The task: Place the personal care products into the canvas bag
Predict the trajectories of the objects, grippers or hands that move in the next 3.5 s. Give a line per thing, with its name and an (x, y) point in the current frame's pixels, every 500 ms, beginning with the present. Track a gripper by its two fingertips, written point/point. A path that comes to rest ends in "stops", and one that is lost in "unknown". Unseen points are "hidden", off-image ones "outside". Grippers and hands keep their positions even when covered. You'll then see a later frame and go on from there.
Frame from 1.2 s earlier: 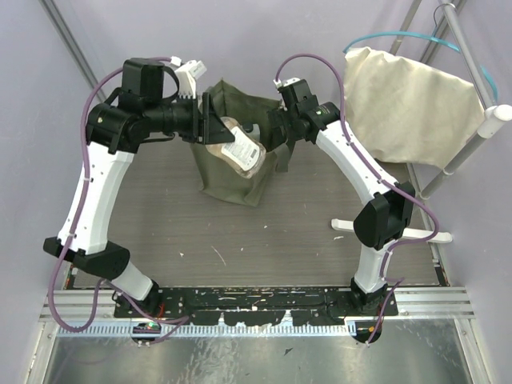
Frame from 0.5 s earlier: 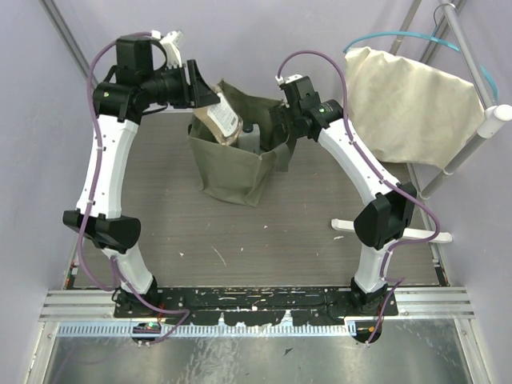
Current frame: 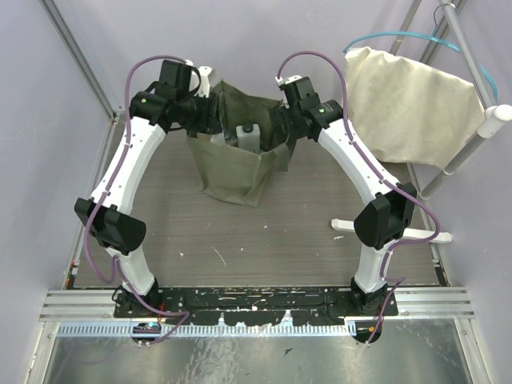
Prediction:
robot's left gripper: (205, 126)/(220, 129) (206, 135)/(221, 139) (213, 152)/(227, 155) (215, 160)/(228, 163) (213, 159)/(237, 163) (211, 131)/(237, 135) (158, 107)/(191, 106) (134, 151)/(164, 144)
robot's right gripper: (284, 137)/(312, 127) (284, 142)/(311, 132) (284, 145)/(311, 135) (284, 148)/(311, 138) (284, 148)/(312, 139) (279, 142)/(307, 133) (288, 111)/(319, 104) (344, 116)/(374, 121)

